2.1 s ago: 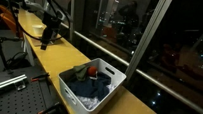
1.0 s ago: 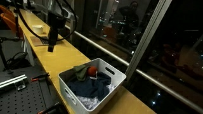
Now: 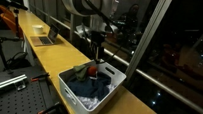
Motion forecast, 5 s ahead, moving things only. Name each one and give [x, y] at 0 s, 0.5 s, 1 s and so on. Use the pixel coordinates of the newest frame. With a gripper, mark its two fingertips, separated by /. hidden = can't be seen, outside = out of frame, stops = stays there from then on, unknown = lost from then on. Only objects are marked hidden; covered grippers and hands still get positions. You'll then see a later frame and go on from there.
orange plush vegetable with green leaves: [86, 72] [86, 72] [88, 76] [88, 76] [86, 73] [81, 57] [73, 34] [60, 15] [47, 2] [49, 4] [61, 15]
navy blue garment: [90, 86] [90, 86] [88, 88] [87, 88] [87, 86] [85, 76] [81, 59] [73, 43] [59, 27] [58, 28] [67, 38]
gripper: [97, 63]/[93, 56] [97, 76]/[95, 68] [94, 88]/[92, 79] [92, 90]/[91, 83] [91, 82]/[91, 81] [89, 65]/[89, 65] [83, 41]/[83, 41] [71, 20]/[71, 20] [58, 3]/[58, 3] [60, 6]/[60, 6] [71, 22]/[71, 22]

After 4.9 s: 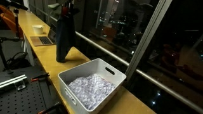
orange plush vegetable with green leaves: [59, 9] [65, 29] [61, 53] [60, 57] [60, 62] [59, 65] stops
navy blue garment: [66, 34] [70, 50] [69, 60] [69, 61] [70, 63] stops
light checkered shirt: [91, 90] [91, 90] [91, 90] [91, 90] [91, 90] [91, 90] [89, 89] [88, 88] [85, 81] [80, 63] [71, 42]
peach cloth: hidden hidden hidden hidden hidden hidden hidden hidden hidden [78, 78] [75, 65]
gripper: [68, 17]/[68, 17] [73, 34]/[73, 34] [69, 41]/[67, 40] [81, 41]/[77, 37] [96, 55]/[91, 48] [90, 80]/[87, 72] [82, 95]/[80, 86] [80, 89]/[79, 85] [79, 76]/[79, 76] [81, 52]/[81, 52] [74, 25]/[74, 25]

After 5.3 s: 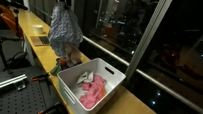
light checkered shirt: [65, 30] [60, 27] [64, 31] [66, 44] [65, 62] stops
peach cloth: [72, 52] [63, 49] [63, 53] hidden hidden hidden hidden hidden hidden hidden hidden
gripper: [68, 13]/[68, 13] [62, 10]/[62, 10] [69, 19]/[69, 19] [70, 23]/[70, 23] [71, 32]/[69, 31] [81, 36]/[74, 32] [87, 49]/[79, 44] [89, 63]/[81, 56] [91, 75]/[83, 68] [96, 82]/[88, 75] [97, 89]/[89, 82]

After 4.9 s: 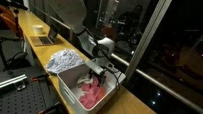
pink and orange cloth: [93, 92] [92, 94] [91, 95] [88, 94] [84, 89] [81, 66] [78, 43] [73, 37] [69, 43] [68, 50] [70, 59]
light grey cloth: [85, 80] [86, 81] [86, 82] [82, 81] [82, 75] [88, 55] [87, 38] [83, 32] [79, 38] [77, 44] [76, 51]
gripper: [98, 87]/[90, 80] [96, 91]/[89, 85] [92, 91]/[90, 89] [86, 90]/[86, 90] [84, 81]/[84, 81] [86, 57]/[86, 57] [83, 32]/[83, 32] [77, 27]/[77, 27] [74, 35]/[74, 35] [71, 40]/[71, 40] [70, 43]/[68, 42]

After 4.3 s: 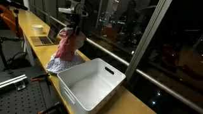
pink and orange cloth: [68, 46] [69, 55] [71, 63] [72, 69] stops
light grey cloth: [77, 41] [76, 48] [75, 55] [75, 60] stops
gripper: [72, 38]/[72, 38] [69, 42]/[69, 42] [71, 44]/[67, 42] [73, 45]/[66, 42] [75, 46]/[68, 42] [81, 48]/[73, 44] [86, 53]/[78, 48] [89, 54]/[80, 49] stops

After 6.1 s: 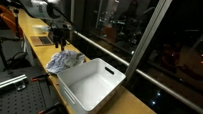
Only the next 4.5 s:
light checkered shirt: [64, 62] [64, 62] [65, 62] [65, 62] [64, 61] [62, 59] [62, 56] [63, 50] [65, 42] [69, 33]
pink and orange cloth: [72, 69] [72, 69] [72, 69] [72, 69] [69, 68] [67, 67] [64, 70] [63, 71] stops
light grey cloth: [75, 60] [75, 60] [76, 60] [76, 59] [73, 58] [71, 59] [74, 62] [75, 64] [74, 66] [74, 66]
gripper: [63, 50]/[57, 48] [64, 54]/[59, 53] [67, 62]/[62, 61] [68, 64]/[64, 63] [66, 62]/[65, 61] [63, 60]/[63, 60] [62, 55]/[62, 54] [63, 46]/[63, 46] [65, 34]/[64, 34] [69, 21]/[69, 21]

